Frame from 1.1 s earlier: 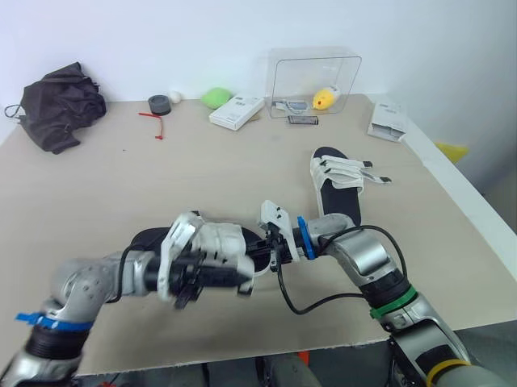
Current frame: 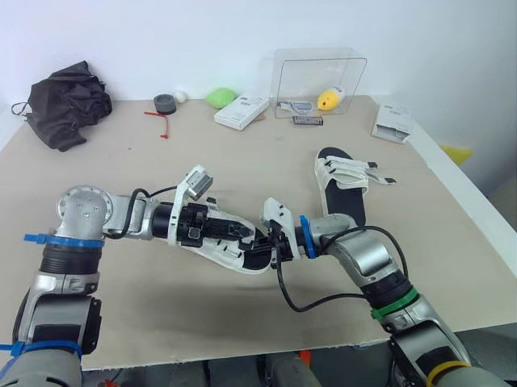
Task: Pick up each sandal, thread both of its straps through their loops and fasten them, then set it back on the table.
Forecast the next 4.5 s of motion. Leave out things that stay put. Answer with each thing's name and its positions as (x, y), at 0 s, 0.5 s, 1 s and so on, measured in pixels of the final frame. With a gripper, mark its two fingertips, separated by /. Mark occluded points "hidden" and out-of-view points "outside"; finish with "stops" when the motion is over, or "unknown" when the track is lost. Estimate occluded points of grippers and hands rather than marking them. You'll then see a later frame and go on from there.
white sandal with black insole: (208, 239) (208, 239) (208, 239) (208, 239) (208, 239) (226, 232) (231, 234) (232, 228) (213, 210) (156, 184)
left gripper: (254, 231)/(253, 234) (253, 225)/(252, 228) (253, 219)/(252, 222) (258, 213)/(257, 216) (254, 143)/(253, 144) (204, 209)/(208, 227) (218, 231)/(222, 255) (232, 230)/(238, 249) (219, 208)/(226, 218) (165, 175)/(174, 184)
right gripper: (241, 246)/(242, 251) (241, 246)/(242, 251) (242, 246)/(242, 251) (242, 246)/(243, 251) (242, 246)/(242, 251) (269, 234)/(269, 238) (300, 240)/(300, 243) (300, 247)/(300, 250) (288, 243)/(288, 246) (272, 240)/(271, 244)

